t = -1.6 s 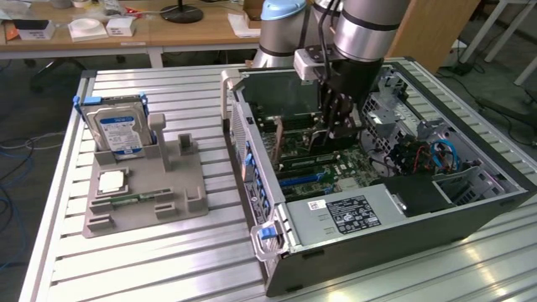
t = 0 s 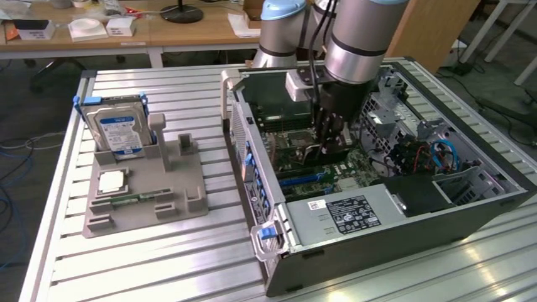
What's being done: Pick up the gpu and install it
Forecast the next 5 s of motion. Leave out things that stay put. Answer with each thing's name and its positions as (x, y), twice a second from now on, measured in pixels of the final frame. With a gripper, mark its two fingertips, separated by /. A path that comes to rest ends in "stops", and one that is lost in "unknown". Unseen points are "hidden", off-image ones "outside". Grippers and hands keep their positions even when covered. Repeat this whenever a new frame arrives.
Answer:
black graphics card: (313, 157) (312, 159) (310, 161) (309, 163) (307, 166) stops
gripper: (317, 151)/(320, 158) (315, 155)/(318, 161) (312, 158)/(315, 165) (310, 160)/(313, 166) (309, 160)/(312, 166) (309, 160)/(312, 167) (308, 161)/(311, 167) stops

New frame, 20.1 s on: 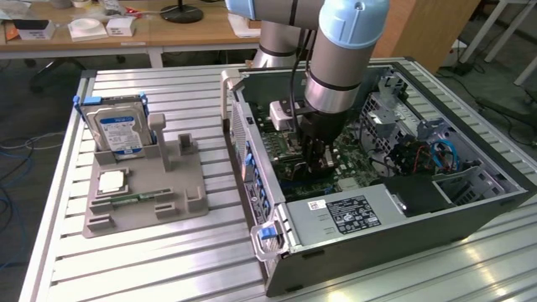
gripper: (305, 169)/(307, 175) (304, 170)/(307, 176) (304, 169)/(307, 176) (304, 169)/(307, 176) (304, 169)/(307, 176) (304, 167)/(308, 176) (305, 165)/(309, 174) (306, 162)/(311, 171) (308, 157)/(313, 166) (309, 154)/(314, 163) (311, 157)/(312, 160)

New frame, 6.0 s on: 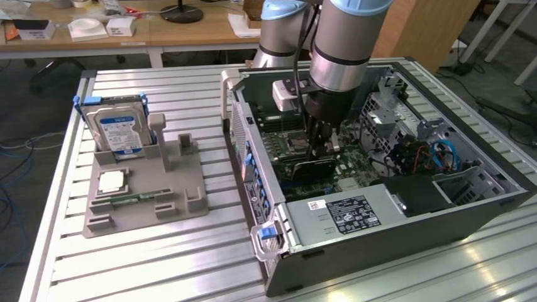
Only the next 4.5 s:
gripper: (311, 159)/(311, 159) (311, 159)/(311, 159) (305, 160)/(305, 160) (296, 161)/(296, 161) (289, 162)/(289, 163) (283, 163)/(283, 164) (279, 164)/(279, 164) stops

